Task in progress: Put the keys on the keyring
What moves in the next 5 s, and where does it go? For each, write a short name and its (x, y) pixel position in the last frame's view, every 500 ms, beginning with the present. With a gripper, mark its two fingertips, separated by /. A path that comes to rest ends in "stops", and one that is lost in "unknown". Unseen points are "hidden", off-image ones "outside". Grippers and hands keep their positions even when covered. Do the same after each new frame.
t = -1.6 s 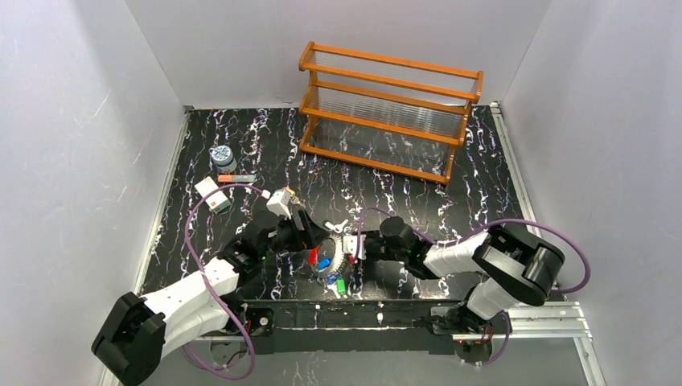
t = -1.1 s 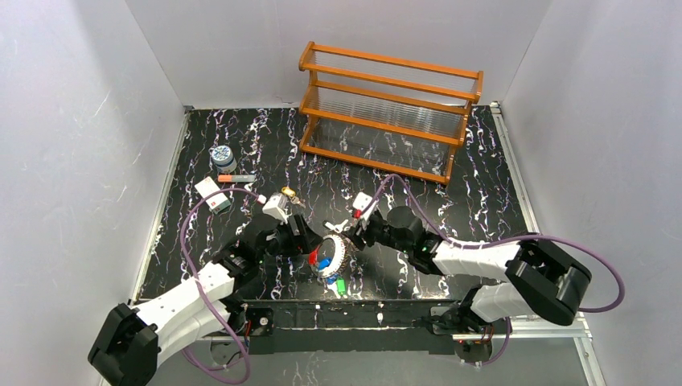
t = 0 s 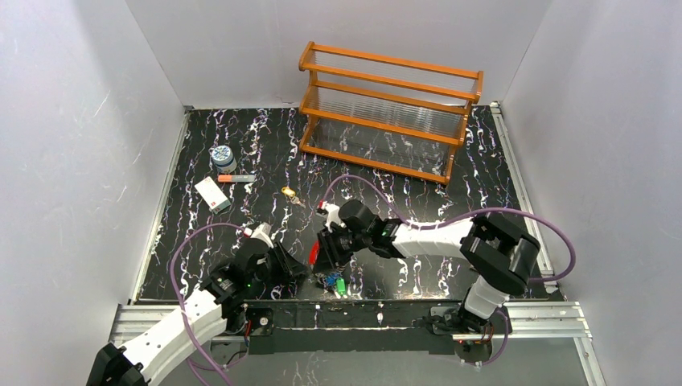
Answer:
robot's left gripper: (303, 270)/(306, 268) (304, 273)/(305, 272) (307, 271)/(307, 271) (310, 270)/(310, 270) (311, 270)/(311, 270) (312, 270)/(312, 270) (308, 270)/(308, 270) (309, 270)/(309, 270) (312, 268)/(312, 268) (307, 245)/(307, 245) (318, 232)/(318, 232)
robot's right gripper: (314, 270)/(319, 266) (313, 273)/(318, 271) (313, 273)/(320, 269) (312, 272)/(321, 266) (315, 270)/(323, 266) (313, 271)/(318, 268) (311, 263)/(315, 260) (314, 264)/(318, 262) (317, 269)/(318, 269) (322, 256)/(322, 256) (336, 250)/(336, 250)

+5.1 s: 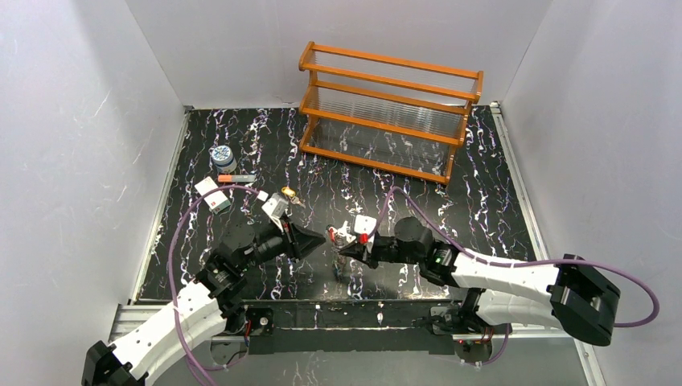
large keyring with red grip and tagged keys: (338, 248) (336, 256) (334, 262) (331, 262) (329, 260) (328, 257) stops
silver key with yellow tag: (342, 235) (341, 245) (340, 254) stops
robot's left gripper: (323, 236)/(325, 237) (329, 242)/(331, 252) (326, 242)/(328, 251) (324, 248)/(325, 255) (325, 251)/(325, 251) stops
robot's right gripper: (340, 251)/(340, 251) (338, 253)/(338, 253) (337, 253)/(337, 253) (329, 250)/(329, 250) (329, 251)/(329, 251) (333, 250)/(335, 231) (333, 254)/(333, 240) (330, 255)/(329, 245) (328, 248)/(328, 248) (329, 249)/(329, 249) (329, 260)/(328, 247)

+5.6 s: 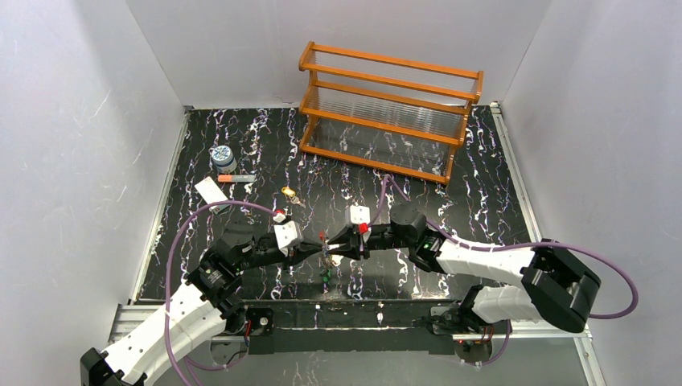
large keyring with red grip and tagged keys: (326, 256) (325, 256) (327, 257) (330, 259) (331, 260) (332, 263) (333, 267) (335, 241) (346, 212) (349, 208) (340, 211)
silver key with yellow tag: (335, 255) (335, 257) (335, 258) (336, 259) (336, 255) (335, 252) (335, 254) (339, 248) (345, 228) (351, 221) hidden
robot's left gripper: (322, 247)/(322, 247) (322, 247)/(322, 247) (318, 241)/(321, 252) (318, 242)/(320, 252) (324, 241)/(326, 249) (320, 244)/(321, 253) (319, 248)/(321, 257) (319, 229)/(326, 243) (304, 202)/(320, 203) (316, 207)/(327, 202) (318, 203)/(327, 198)
robot's right gripper: (327, 251)/(327, 243) (324, 250)/(324, 246) (326, 250)/(326, 250) (331, 251)/(331, 251) (330, 252)/(330, 252) (338, 265)/(338, 265) (338, 264)/(338, 264) (334, 228)/(334, 228) (350, 195)/(350, 195) (347, 198)/(347, 198) (336, 204)/(336, 204)

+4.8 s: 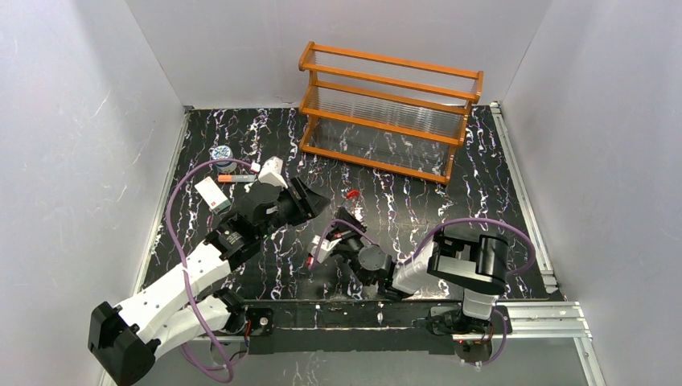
large keyring with red grip and tagged keys: (343, 210) (338, 211) (339, 212) (336, 214) (327, 220) (321, 224) stops
robot's left gripper: (316, 203)/(327, 198) (320, 210)/(326, 205) (329, 209)/(330, 208) (323, 207)/(323, 207) (310, 210)/(310, 210) (286, 228)/(303, 220) (288, 235)/(308, 230) (294, 226)/(313, 224) stops
robot's right gripper: (340, 208)/(340, 208) (334, 205)/(334, 205) (332, 208)/(332, 208) (328, 213)/(334, 205) (329, 214)/(349, 192) (342, 204)/(363, 185) (333, 209)/(348, 199) (339, 217)/(348, 213) (330, 231)/(339, 228) stops

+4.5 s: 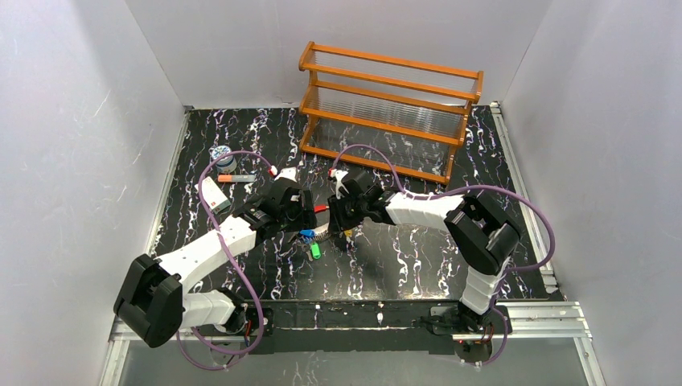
robot's left gripper: (295, 222)/(314, 219) (296, 223)/(315, 220) (295, 223)/(315, 220) (295, 223)/(315, 219) (295, 223)/(314, 220) (295, 224)/(314, 221) (299, 223)/(316, 221) (324, 226)/(329, 225) (328, 233)/(329, 232) stops

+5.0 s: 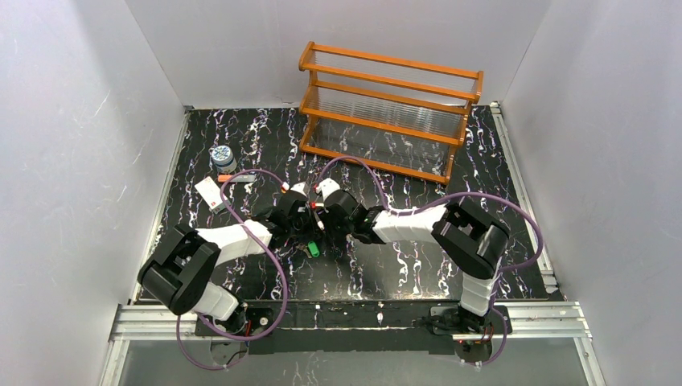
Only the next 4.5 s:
large keyring with red grip and tagged keys: (315, 222) (314, 225) (312, 226) (312, 226) (312, 226) (311, 226) (311, 224) (311, 222) (314, 220) (328, 234)
robot's left gripper: (323, 234)/(323, 234) (321, 237)/(321, 237) (317, 235)/(321, 234) (314, 222)/(319, 221) (305, 214)/(310, 214) (304, 215)/(309, 215) (304, 216)/(309, 216) (304, 216)/(309, 216) (303, 216)/(309, 217) (313, 216)/(318, 218)
robot's right gripper: (327, 229)/(336, 223) (335, 219)/(343, 215) (335, 215)/(344, 212) (329, 229)/(337, 220) (332, 240)/(333, 223) (324, 228)/(324, 220) (326, 231)/(325, 220) (326, 224)/(326, 222) (328, 220)/(328, 220) (338, 222)/(338, 222)

